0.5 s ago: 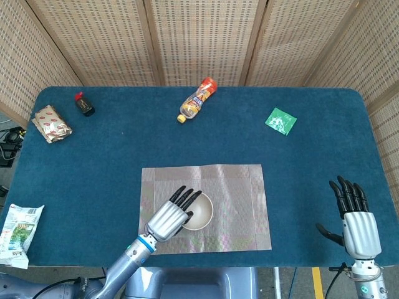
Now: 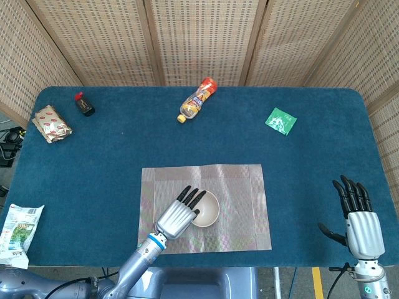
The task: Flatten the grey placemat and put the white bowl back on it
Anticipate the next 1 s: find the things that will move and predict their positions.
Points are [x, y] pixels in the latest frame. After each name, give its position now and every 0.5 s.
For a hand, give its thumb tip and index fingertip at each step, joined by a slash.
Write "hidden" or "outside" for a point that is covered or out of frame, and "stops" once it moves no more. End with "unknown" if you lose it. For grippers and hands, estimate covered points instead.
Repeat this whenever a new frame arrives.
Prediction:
left robot hand: [199, 211]/[205, 191] [172, 216]/[186, 188] [121, 218]/[131, 182]
right robot hand: [319, 224]/[334, 181] [316, 225]/[330, 182] [314, 226]/[326, 183]

